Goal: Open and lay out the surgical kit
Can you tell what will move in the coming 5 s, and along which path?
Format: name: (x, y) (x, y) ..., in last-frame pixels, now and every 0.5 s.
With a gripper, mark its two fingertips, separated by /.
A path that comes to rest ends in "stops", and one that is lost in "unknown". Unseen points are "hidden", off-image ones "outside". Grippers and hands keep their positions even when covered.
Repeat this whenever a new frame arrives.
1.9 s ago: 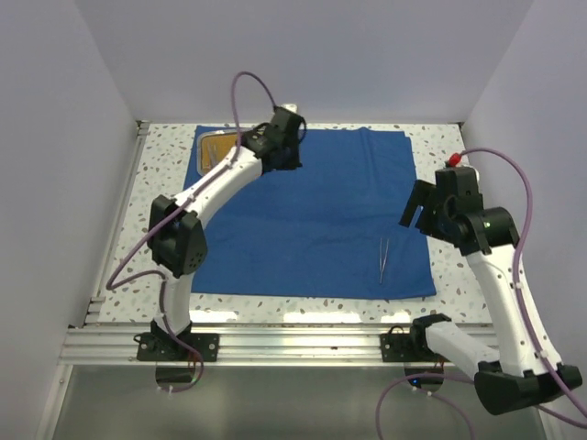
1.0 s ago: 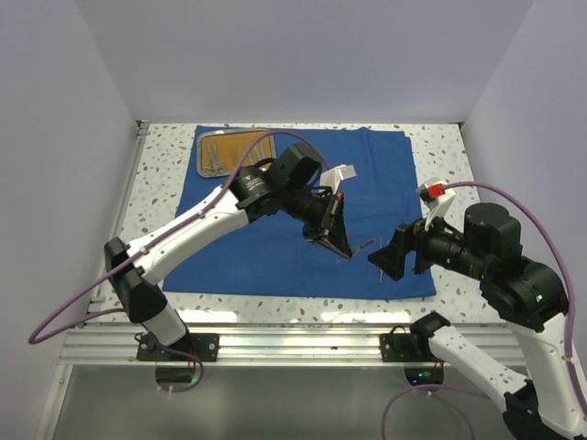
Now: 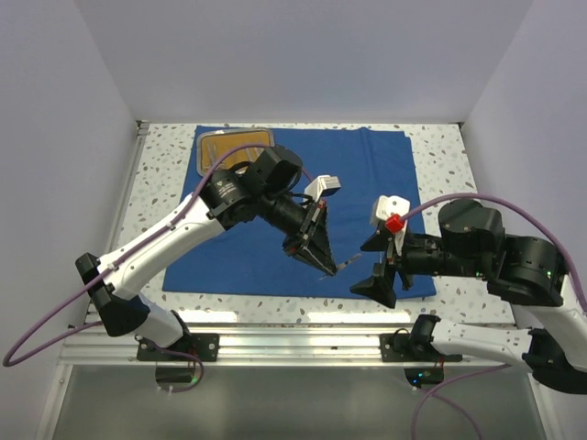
long steel tweezers: hidden hidden (383, 259) (383, 259) (383, 259) (383, 259) (383, 261) (390, 267) stops
steel scalpel handle: (340, 267) (339, 266) hidden hidden hidden hidden (380, 262) stops
robot's left gripper: (335, 271)/(335, 271) (335, 270)/(335, 270) (331, 267)/(331, 267) (324, 248)/(324, 248) (305, 193)/(323, 189) (268, 182)/(285, 180) (245, 176)/(262, 173) (247, 166)/(263, 163) (256, 152)/(269, 149) (242, 135)/(253, 133) (232, 152)/(241, 150)
robot's right gripper: (349, 286)/(359, 247) (339, 288)/(348, 249) (319, 274)/(322, 257) (322, 259)/(322, 257) (359, 245)/(360, 245) (390, 249)/(391, 250) (378, 254)/(379, 254) (368, 255)/(389, 258) (365, 202)/(388, 206) (362, 210)/(384, 212) (356, 207)/(377, 209)

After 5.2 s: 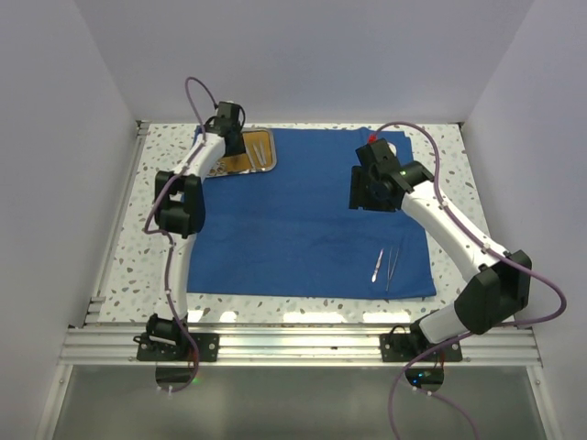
small steel tweezers: (233, 156) (233, 156) hidden hidden hidden (382, 271) stops
robot's left gripper: (230, 154)/(239, 152) (233, 157)/(233, 157) (244, 156)/(244, 156) (360, 222)/(360, 222) (377, 267)/(381, 268) (365, 226)/(382, 226) (239, 174)/(255, 172) (222, 136)/(234, 133) (243, 145)/(252, 142) (244, 154)/(251, 153) (246, 158)/(249, 157)
robot's right gripper: (355, 206)/(377, 207) (355, 205)/(376, 207) (359, 199)/(381, 202) (398, 192)/(422, 199) (427, 222)/(452, 230) (390, 188)/(414, 194) (295, 143)/(316, 145) (263, 131)/(282, 134) (288, 147)/(306, 153) (323, 116)/(344, 124) (347, 134)/(369, 143)

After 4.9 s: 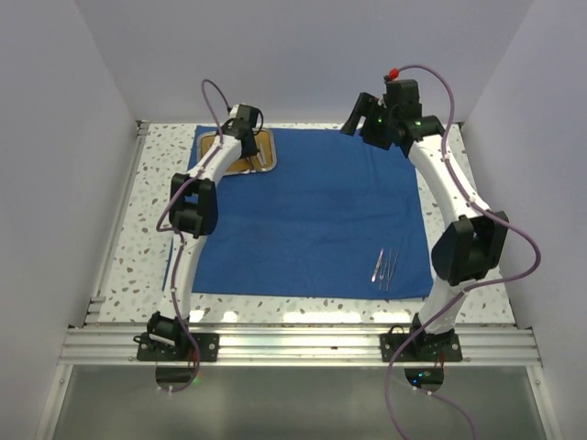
robot's left gripper: (245, 157)/(249, 157) (247, 158)/(247, 158) (248, 169)/(248, 169) (242, 177)/(251, 176) (246, 158)/(255, 157) (247, 166)/(255, 165) (248, 166)/(248, 166) stops

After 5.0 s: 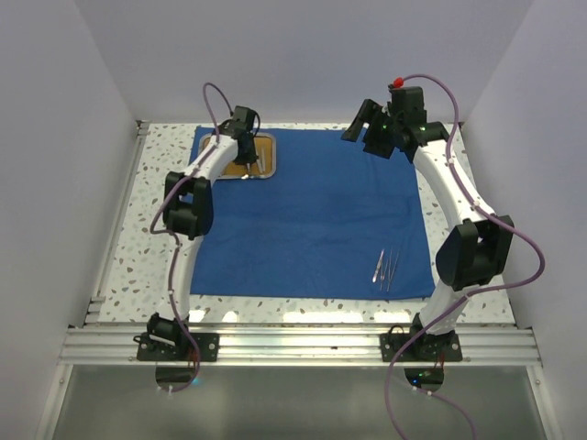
robot's left gripper: (246, 164)/(250, 164) (248, 161)/(248, 161) (248, 159)/(248, 159) (246, 156)/(246, 155) (243, 160)/(250, 159) (246, 159)/(246, 159) (247, 157)/(247, 157) (239, 150)/(246, 149) (247, 157)/(250, 157) (252, 156)/(252, 156) (262, 151)/(262, 151)
robot's right gripper: (343, 138)/(364, 149) (344, 138)/(365, 149) (343, 137)/(364, 149) (343, 138)/(363, 150) (344, 147)/(364, 158) (344, 152)/(365, 164) (344, 154)/(364, 165) (344, 154)/(364, 166) (344, 163)/(364, 174) stops

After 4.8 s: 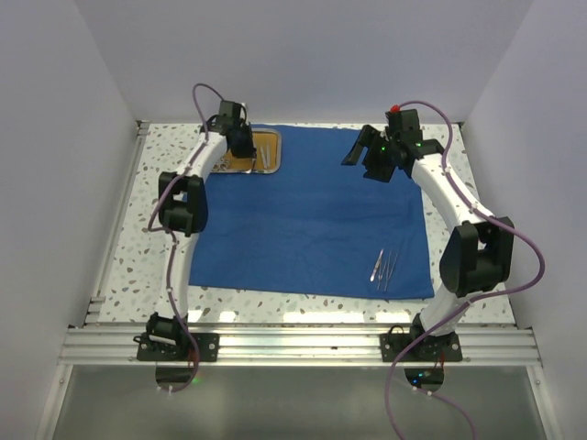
steel tray with orange liner: (241, 150) (241, 150) (241, 150) (241, 150) (241, 150) (241, 150) (241, 151) (242, 152) (242, 153) (242, 159) (241, 162)
slim flat steel instrument: (254, 159) (253, 159) (253, 159) (253, 159) (253, 159) (253, 159) (254, 159) (258, 160) (262, 163) (262, 168) (258, 171)
flat steel forceps: (265, 157) (265, 157) (265, 157) (265, 157) (265, 157) (265, 157) (265, 157) (265, 158) (264, 162) (263, 166) (258, 169)
robot's left gripper: (256, 156)/(256, 156) (266, 153)/(276, 151) (215, 147)/(233, 143) (232, 155)/(249, 152) (255, 151)/(279, 147) (256, 152)/(274, 149) (256, 154)/(269, 151) (258, 159)/(272, 158) (266, 164)/(266, 164) (265, 166)/(265, 166) (258, 172)/(258, 172)
robot's right gripper: (344, 163)/(364, 175) (337, 146)/(360, 157) (270, 140)/(294, 143) (289, 169)/(314, 169) (363, 174)/(395, 176) (350, 192)/(383, 188) (350, 192)/(384, 187) (351, 180)/(385, 175) (355, 167)/(391, 162) (354, 167)/(390, 162) (347, 166)/(382, 162)

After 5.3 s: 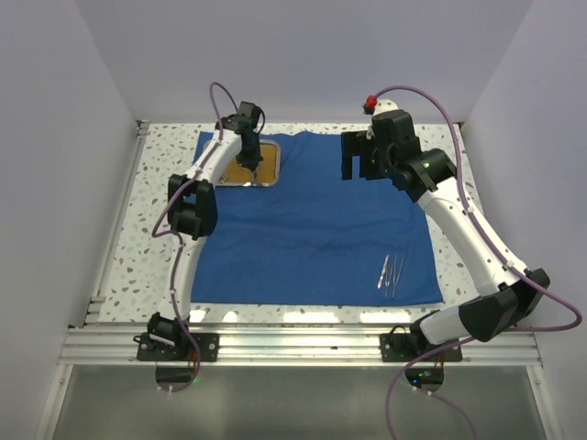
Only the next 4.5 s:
robot's left gripper: (254, 169)/(254, 169) (256, 163)/(256, 163) (257, 167)/(258, 167) (260, 169)/(261, 168) (261, 174)/(262, 174) (260, 178)/(262, 178) (259, 172)/(260, 172) (257, 169)/(262, 169) (257, 175)/(261, 174) (262, 175)/(267, 174)
robot's right gripper: (343, 167)/(378, 164) (342, 168)/(377, 164) (341, 169)/(375, 165) (341, 170)/(375, 165) (341, 171)/(375, 167) (341, 172)/(375, 168) (341, 173)/(375, 169) (341, 173)/(375, 169) (342, 178)/(375, 174) (343, 180)/(376, 176)

